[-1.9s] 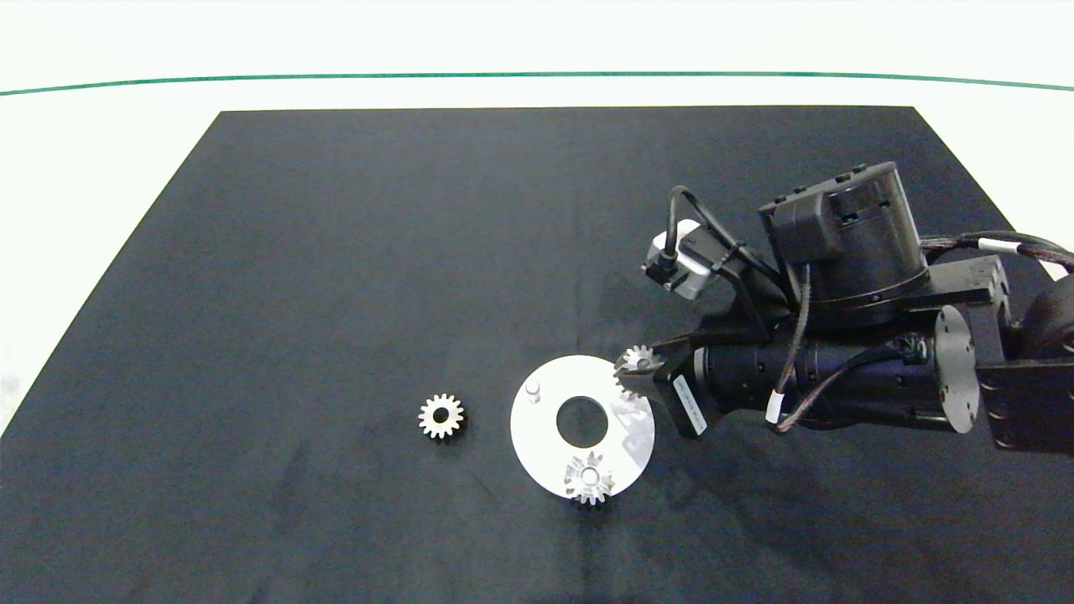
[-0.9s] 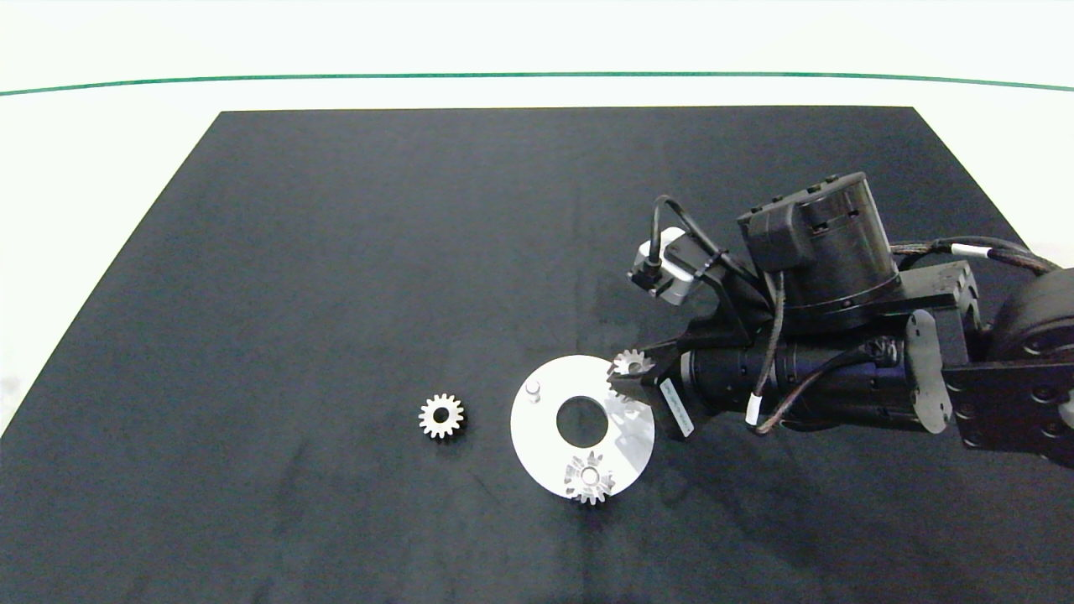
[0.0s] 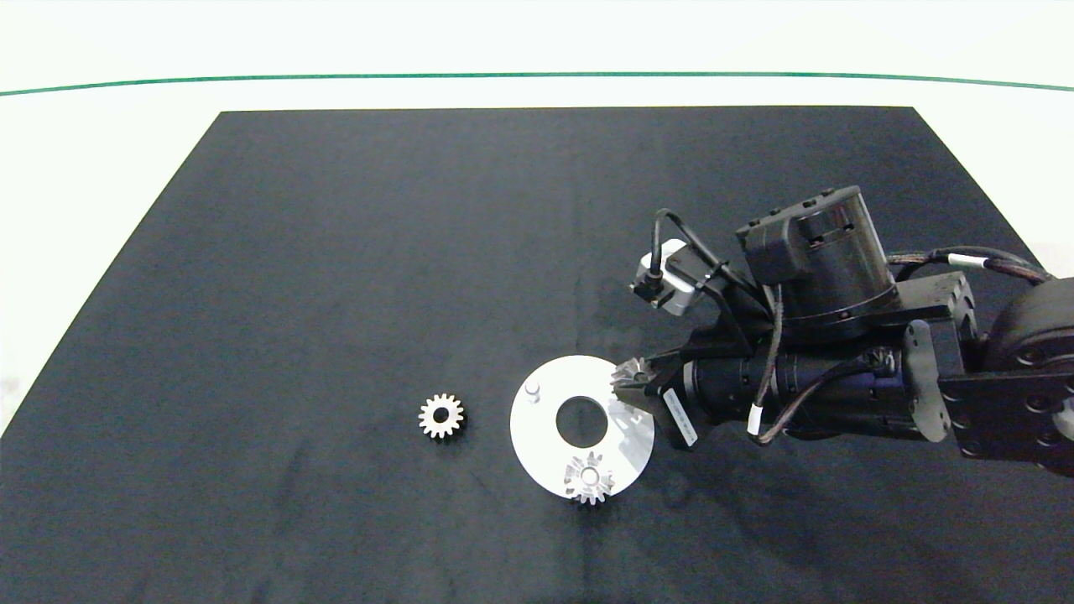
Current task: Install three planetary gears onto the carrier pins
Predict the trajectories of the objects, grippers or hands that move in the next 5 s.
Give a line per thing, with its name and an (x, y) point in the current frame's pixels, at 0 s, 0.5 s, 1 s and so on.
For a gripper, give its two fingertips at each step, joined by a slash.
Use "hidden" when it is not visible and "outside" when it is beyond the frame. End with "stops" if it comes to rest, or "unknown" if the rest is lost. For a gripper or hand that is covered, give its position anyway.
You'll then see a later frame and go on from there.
robot's left gripper: outside outside outside outside outside/(97, 570) (195, 417)/(292, 479) (324, 396)/(404, 456) (351, 391)/(431, 450) (380, 383)/(459, 439) (392, 392)/(465, 444) (402, 400)/(462, 443)
robot's right gripper: (633, 372)/(633, 372) (634, 366)/(634, 366) (599, 397)/(667, 340) (617, 389)/(688, 330) (963, 409)/(1054, 342) outside outside outside outside stops

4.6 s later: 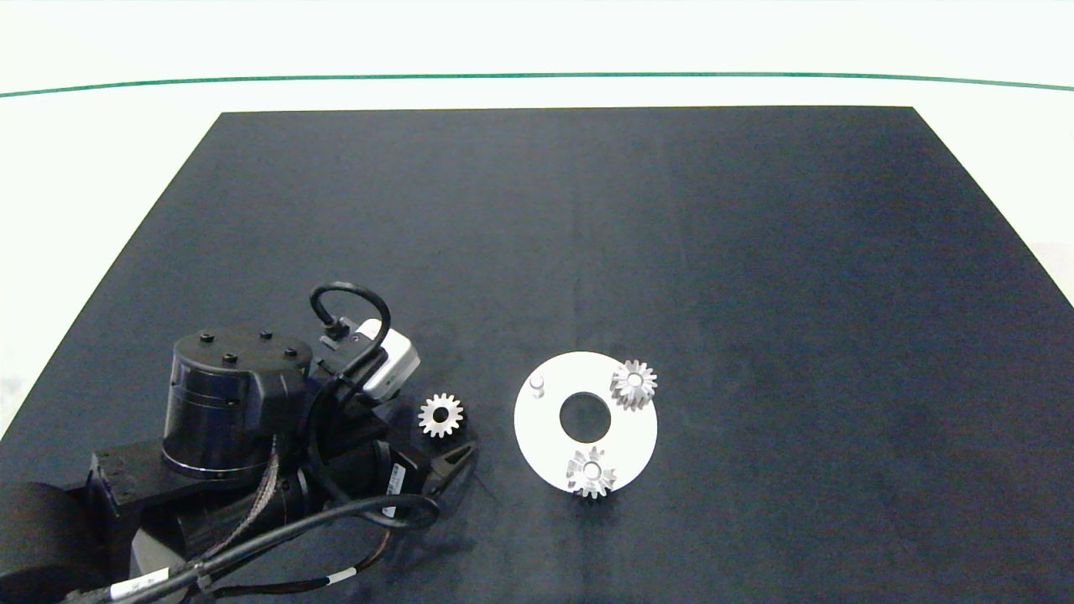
small silver gear: (441, 416) (441, 416) (441, 416) (441, 416) (440, 414) (439, 415) (438, 417) (441, 411) (472, 391) (509, 383) (526, 386)
robot's left gripper: (394, 394)/(465, 444) (405, 399)/(463, 440) (413, 403)/(459, 435) (423, 402)/(458, 427) (430, 408)/(452, 424) (435, 413)/(446, 422) (439, 419)/(440, 421) (441, 415)/(441, 415) (468, 382)/(468, 382) (513, 381)/(513, 381) (526, 384)/(526, 384)

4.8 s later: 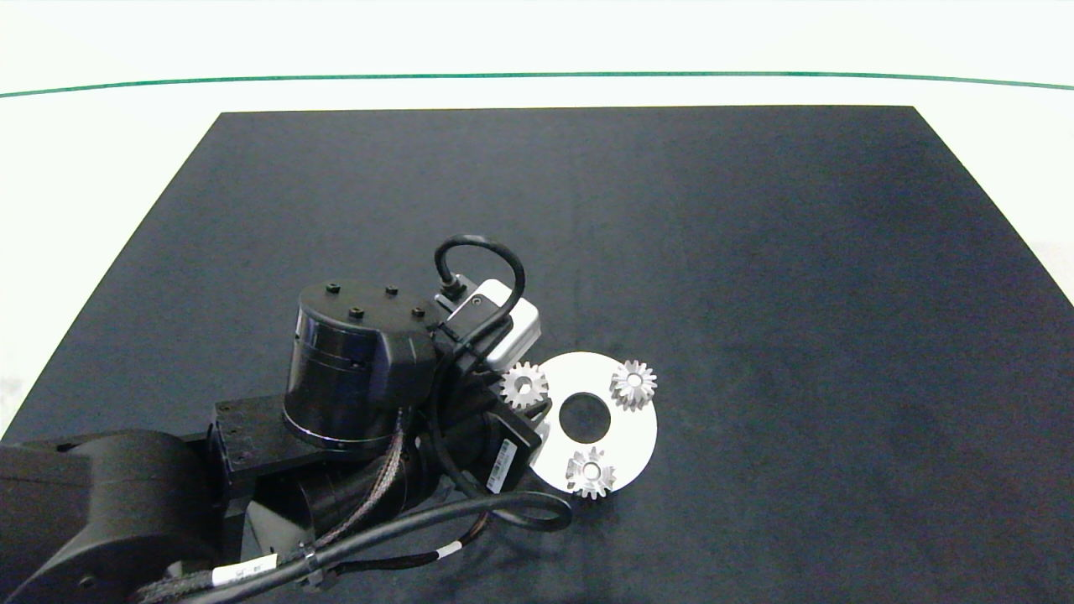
robot's left gripper: (523, 386)/(523, 386) (529, 383)/(529, 383) (531, 378)/(531, 378) (530, 375)/(530, 375) (493, 346)/(571, 407) (491, 344)/(569, 404) (405, 319)/(489, 383) (130, 318)/(248, 389) outside/(25, 441) outside outside

